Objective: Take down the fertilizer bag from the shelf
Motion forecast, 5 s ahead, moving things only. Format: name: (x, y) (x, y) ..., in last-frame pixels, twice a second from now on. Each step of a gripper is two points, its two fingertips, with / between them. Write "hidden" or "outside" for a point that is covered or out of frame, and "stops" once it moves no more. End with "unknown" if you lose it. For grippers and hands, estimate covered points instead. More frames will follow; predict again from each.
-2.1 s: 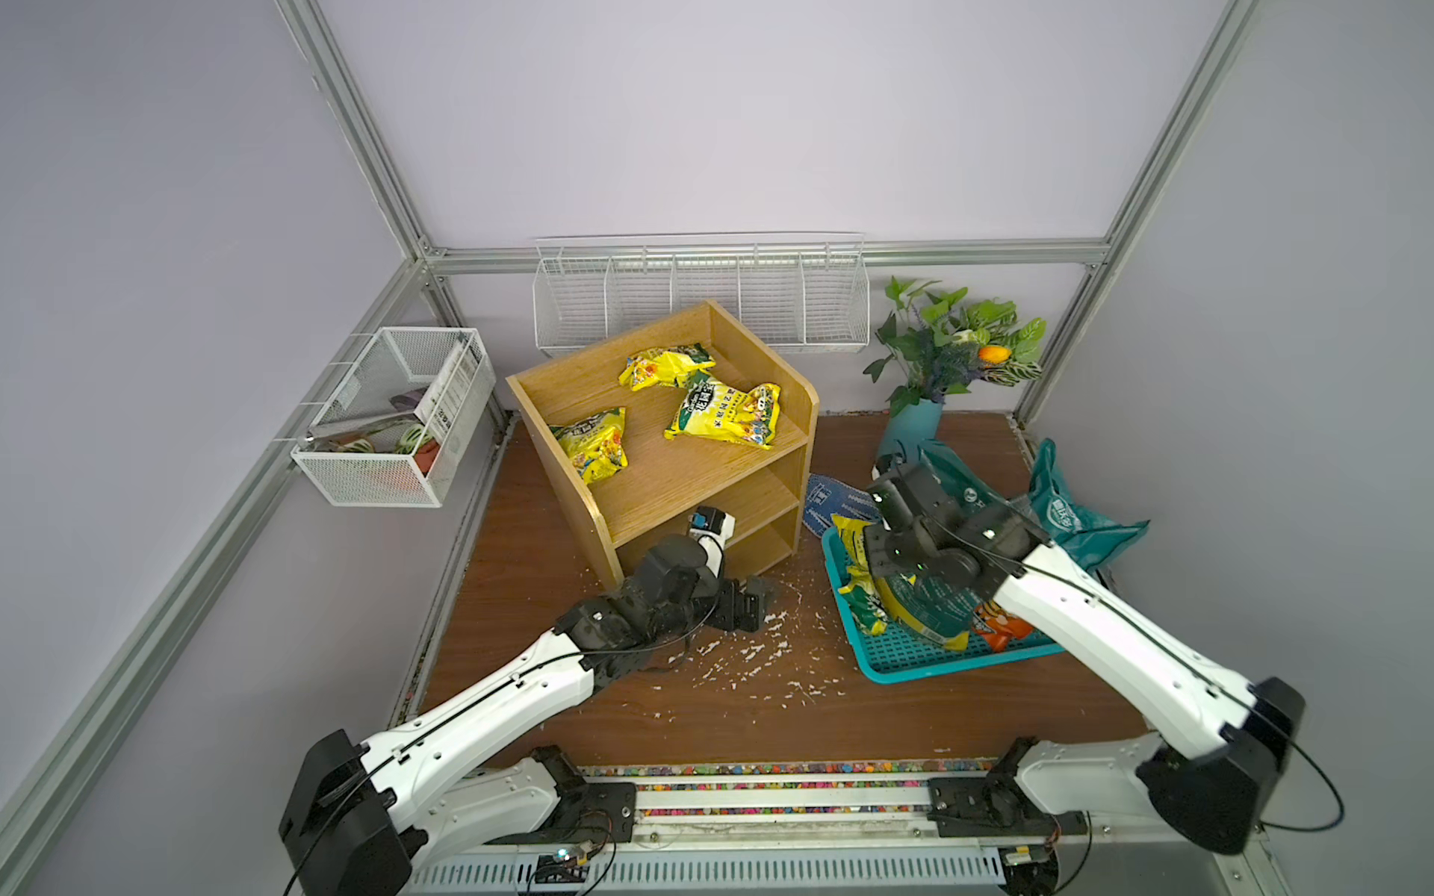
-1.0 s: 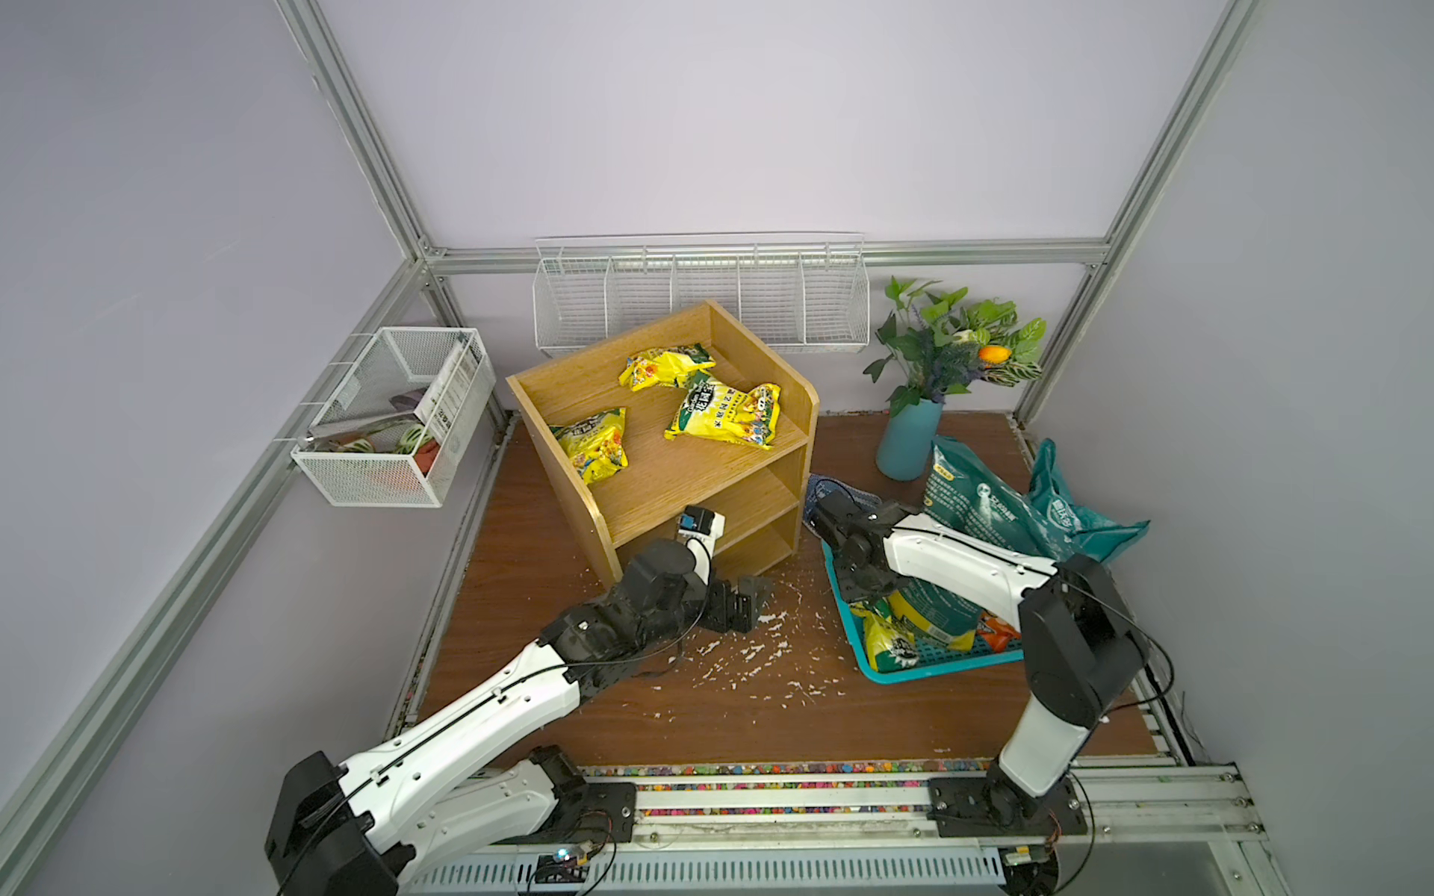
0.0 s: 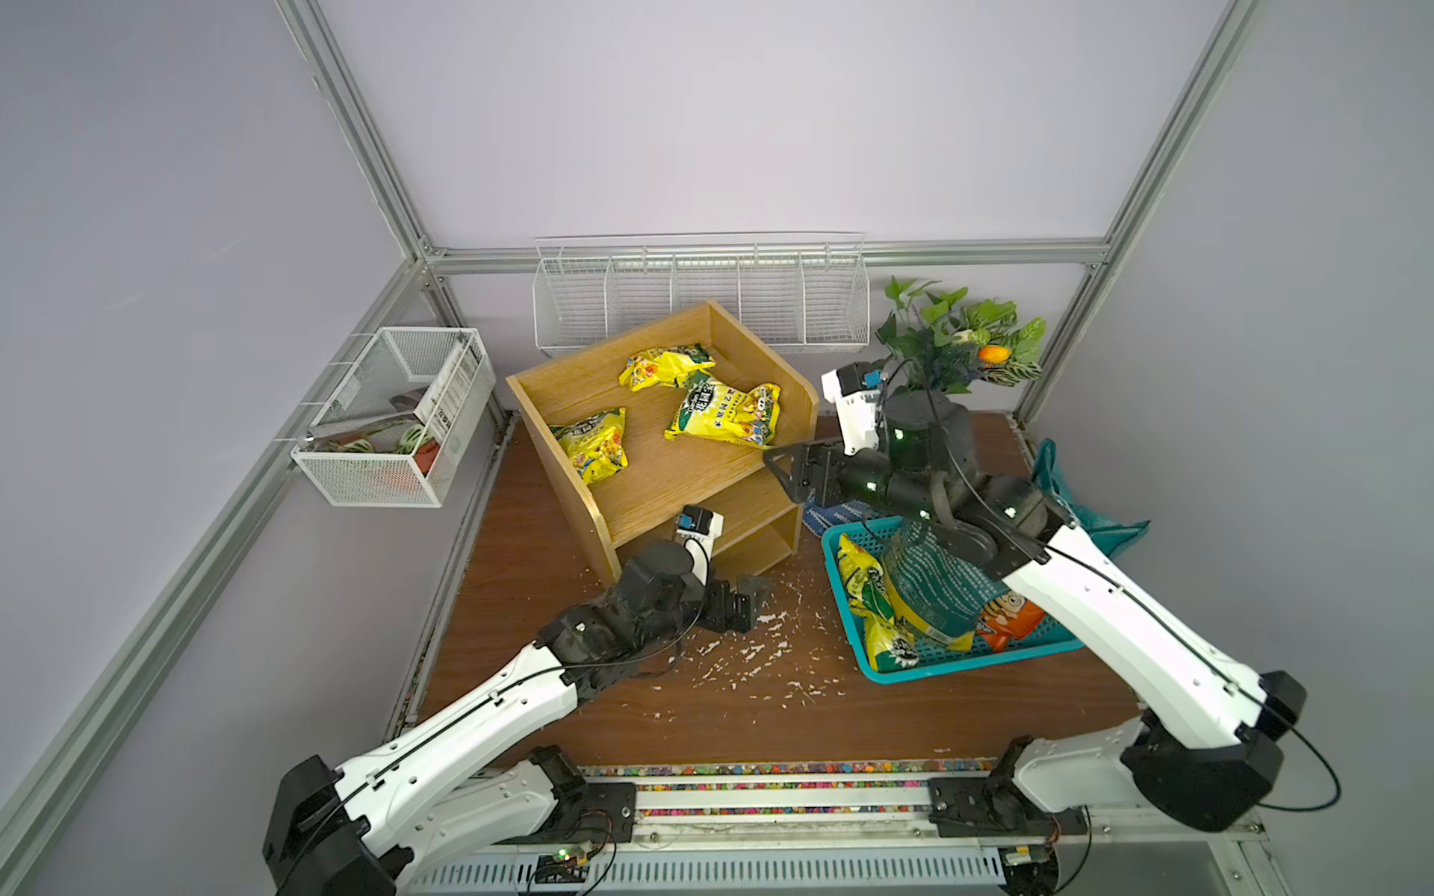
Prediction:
wide yellow fertilizer bag: (726, 410) (726, 410) (715, 410) (761, 439) (837, 500) (890, 583) (923, 618) (912, 616) (905, 609) stops
large dark green soil bag: (970, 542) (970, 542) (970, 542) (970, 542) (970, 542) (975, 538) (986, 529) (995, 525) stops
robot's right gripper: (766, 455)/(808, 448) (727, 440)/(768, 435) (741, 438)/(742, 438) (761, 428)/(763, 427) (855, 468)/(857, 467) (909, 560)/(911, 560) (950, 593)/(952, 593) (932, 604)/(934, 604) (914, 608)/(915, 608) (899, 597)/(926, 600) (817, 512)/(851, 507)

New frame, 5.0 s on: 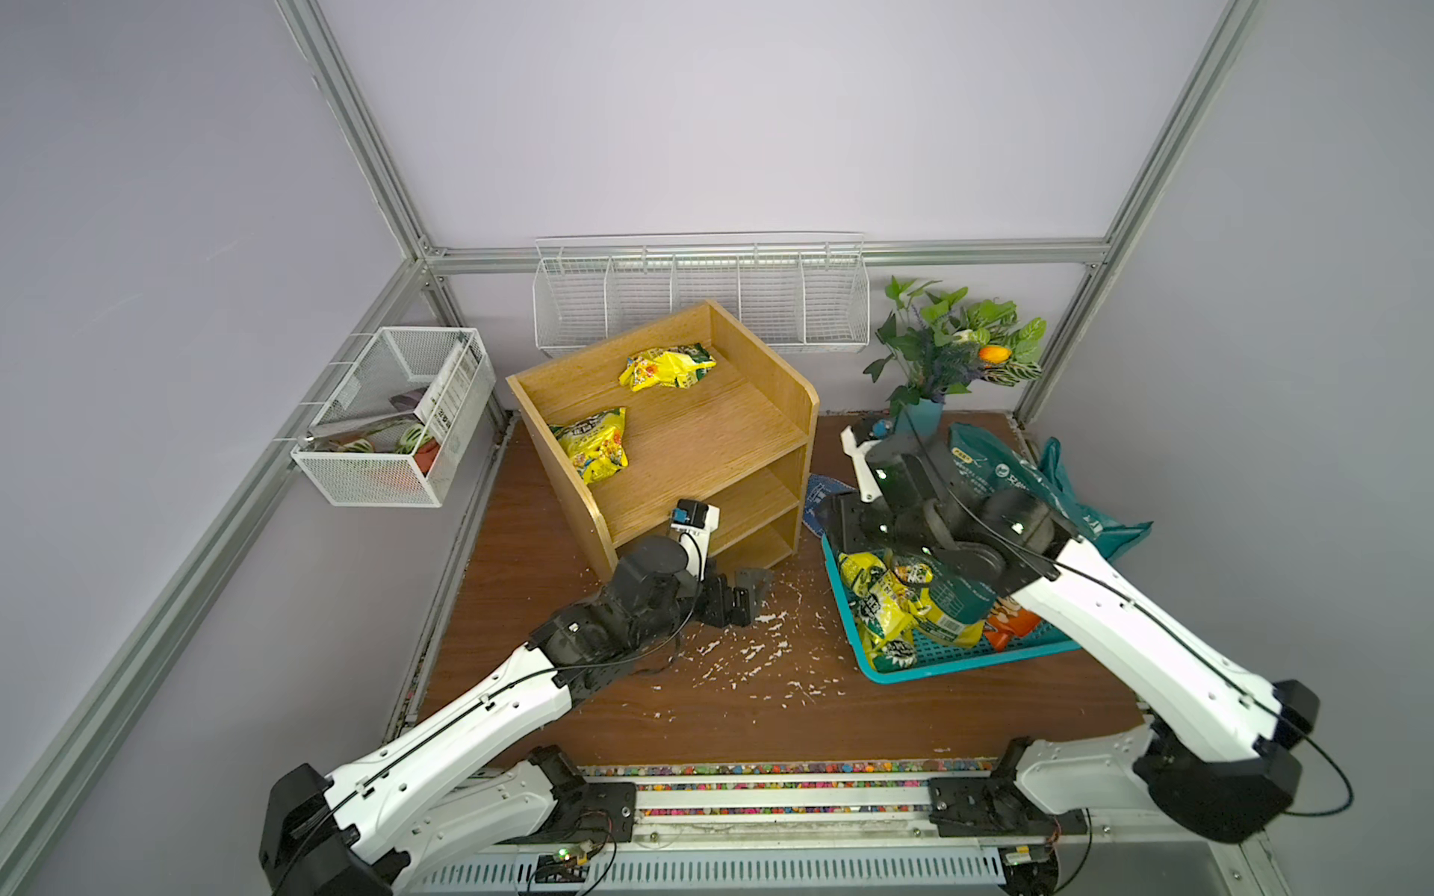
small yellow fertilizer bag: (592, 444) (592, 444) (592, 444) (600, 438) (699, 414) (851, 470) (923, 569) (927, 617) (930, 633) (943, 642) (946, 643)
robot's left gripper: (716, 563)/(768, 576) (692, 597)/(743, 609) (689, 597)/(740, 609) (685, 594)/(737, 606) (692, 593)/(745, 606) (707, 585)/(758, 599) (716, 579)/(767, 592) (715, 578)/(766, 590) stops
robot's right gripper: (816, 512)/(851, 507) (654, 463)/(691, 448) (602, 468)/(635, 454) (611, 446)/(613, 446) (690, 404)/(693, 403) (886, 457)/(889, 456) (923, 572)/(926, 572) (952, 621)/(954, 622) (935, 641)/(936, 642) (917, 576)/(939, 584) (796, 465)/(843, 466)

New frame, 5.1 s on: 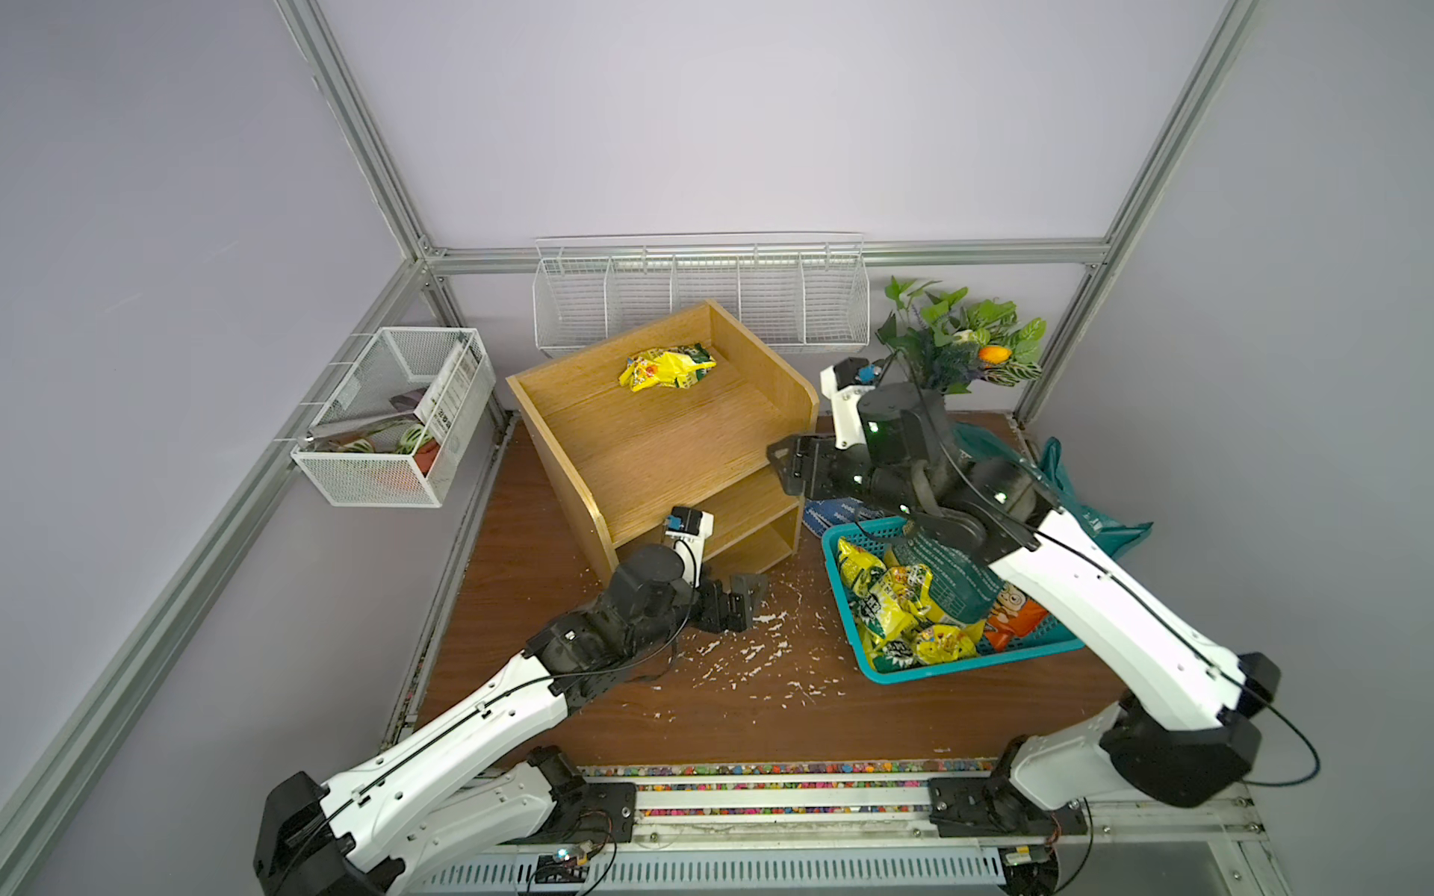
yellow flower-print fertilizer bag: (668, 365) (668, 365) (668, 365) (666, 367) (697, 379) (804, 433) (928, 573) (969, 596) (971, 608) stops
robot's right gripper: (769, 450)/(815, 449) (676, 412)/(717, 407) (670, 364)/(711, 366) (686, 354)/(687, 354) (692, 345)/(694, 345) (821, 420)/(823, 419) (959, 539)/(962, 539) (1008, 567)/(1011, 568) (994, 589)/(996, 590) (1003, 595)/(1006, 596) (985, 597)/(1023, 616)

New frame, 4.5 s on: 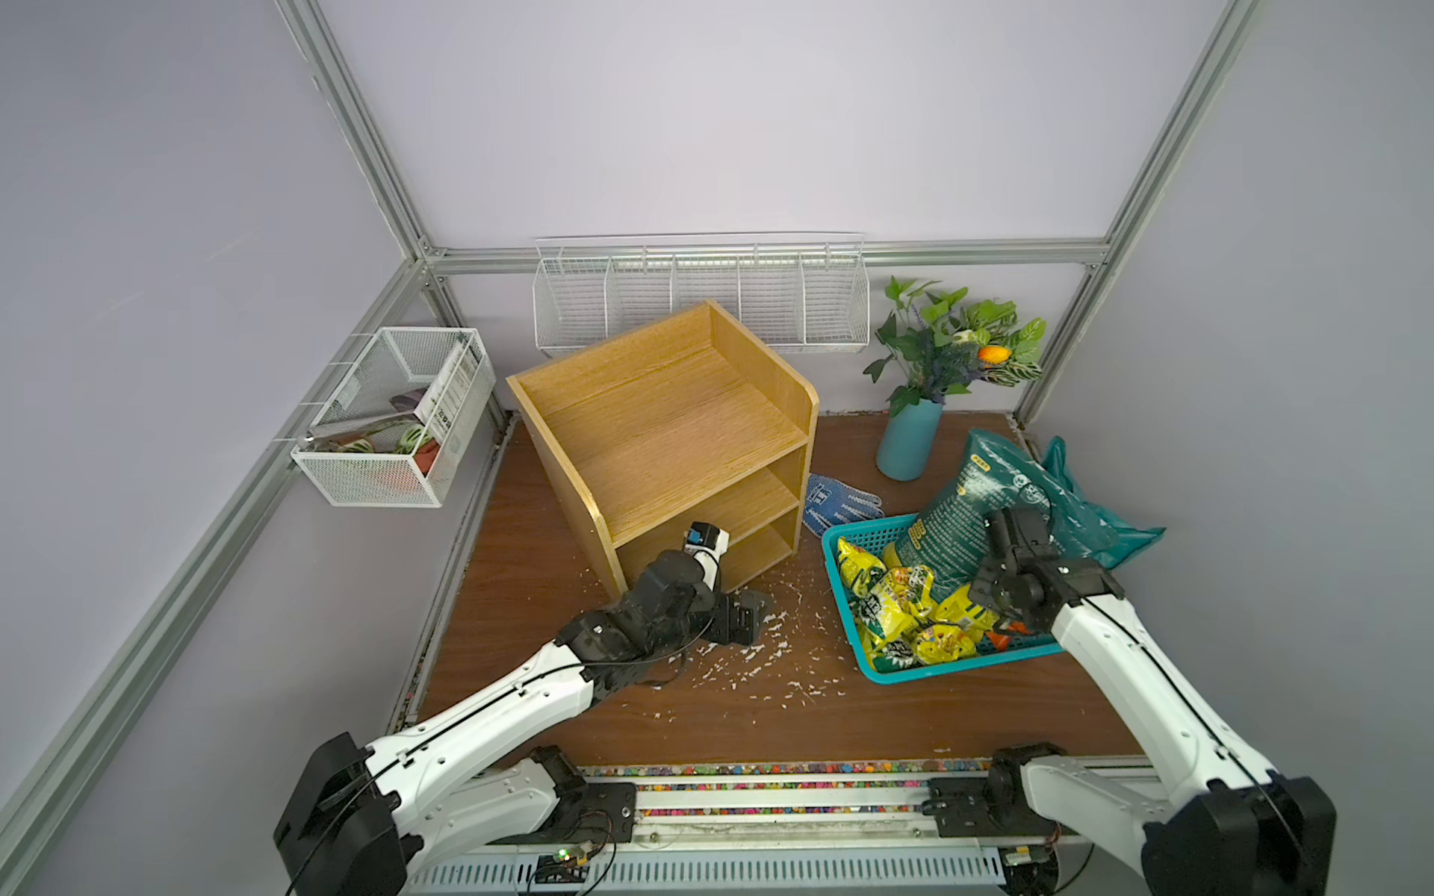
small yellow fertilizer bag: (946, 643) (946, 643) (946, 643) (946, 643) (946, 643) (946, 643) (946, 643) (949, 635) (952, 624) (952, 614) (952, 612)
yellow flower-print fertilizer bag: (968, 612) (961, 612) (957, 616) (957, 620) (958, 622) (959, 625) (959, 625) (959, 611) (959, 597) (957, 587) (957, 582)
wooden shelf: (670, 459) (670, 459) (670, 459) (670, 459) (670, 459) (670, 459) (670, 459) (633, 457) (621, 456) (621, 448) (627, 441)
teal plastic basket: (950, 596) (950, 596) (950, 596) (950, 596) (950, 596) (950, 596) (950, 596) (950, 586) (948, 575) stops
large dark green soil bag: (1015, 520) (1012, 518) (1011, 517) (1009, 517) (1007, 516) (1004, 515) (1004, 515) (996, 500) (988, 485) (979, 475) (979, 473)
robot's left gripper: (718, 588)/(769, 601) (717, 588)/(767, 601) (714, 590)/(764, 603) (710, 592)/(760, 605) (708, 590)/(759, 605) (670, 561)/(726, 577) (568, 612)/(632, 602) (506, 589)/(563, 558) (496, 555)/(551, 527) (500, 512)/(557, 496) (508, 498)/(565, 486)
robot's right gripper: (1003, 595)/(1005, 596) (985, 598)/(1024, 618) (986, 613)/(990, 614) (993, 637)/(995, 638) (985, 586)/(1021, 605) (1007, 543)/(1052, 557) (984, 560)/(1026, 571) (970, 536)/(1013, 546) (965, 521)/(1007, 528) (959, 505)/(1002, 513) (957, 500)/(1013, 512)

